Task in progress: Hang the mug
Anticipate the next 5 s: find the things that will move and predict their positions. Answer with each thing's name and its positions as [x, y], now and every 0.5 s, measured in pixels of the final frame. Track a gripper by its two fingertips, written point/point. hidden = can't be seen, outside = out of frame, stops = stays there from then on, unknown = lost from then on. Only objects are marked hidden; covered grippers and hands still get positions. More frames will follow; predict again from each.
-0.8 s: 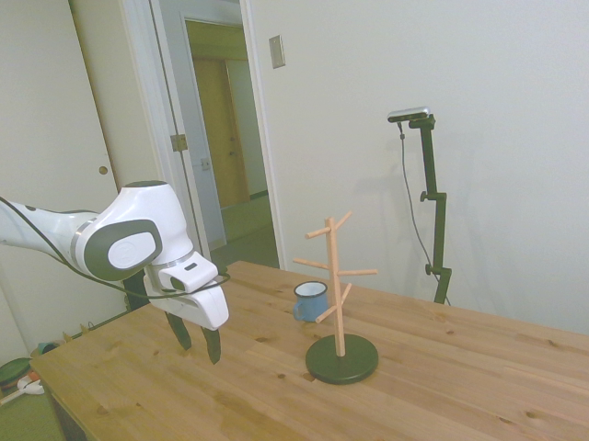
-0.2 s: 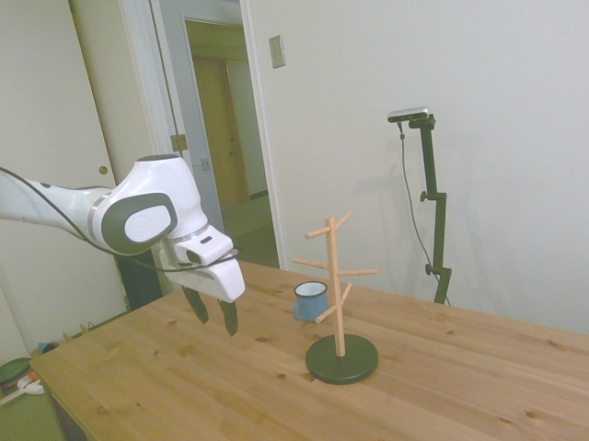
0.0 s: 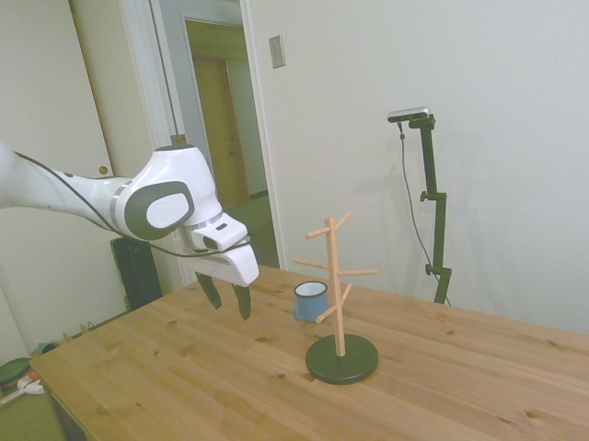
blue enamel mug: [311, 301] [311, 301] [311, 301] [311, 301] [311, 301] [311, 301] [311, 301] [311, 301] [311, 301] [307, 296] [294, 278]
gripper: [247, 314]/[221, 304] [266, 282]/[241, 275] [287, 267]/[263, 261] [302, 271]/[279, 265] [308, 278]/[285, 273] [309, 286]/[286, 281] [307, 292]/[284, 287] [305, 291]/[288, 287] [303, 295]/[293, 292] [299, 293]/[298, 293] [278, 268]/[278, 268]

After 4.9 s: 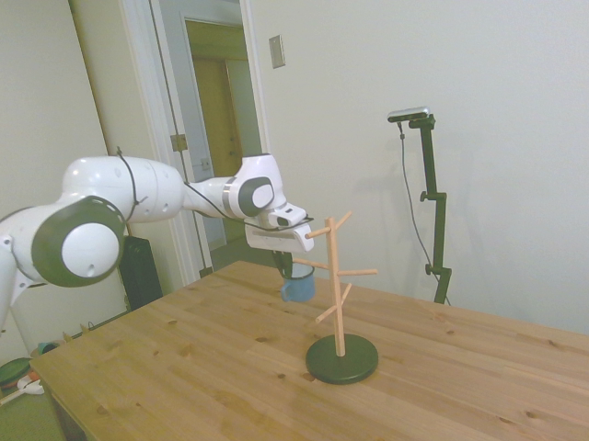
blue enamel mug: [298, 282] [278, 261] [279, 250] [290, 248] [301, 247] [308, 246] [306, 245] [310, 244] [321, 244] [324, 243] [316, 274]
gripper: [287, 276]/[287, 276] [257, 253]/[257, 253] [268, 246]/[268, 246] [279, 242]/[279, 242] [288, 242]/[288, 242] [296, 241]/[296, 241] [294, 239]/[294, 239] [295, 239]/[295, 239] [309, 240]/[309, 240] [310, 239]/[310, 239] [309, 237]/[301, 235]

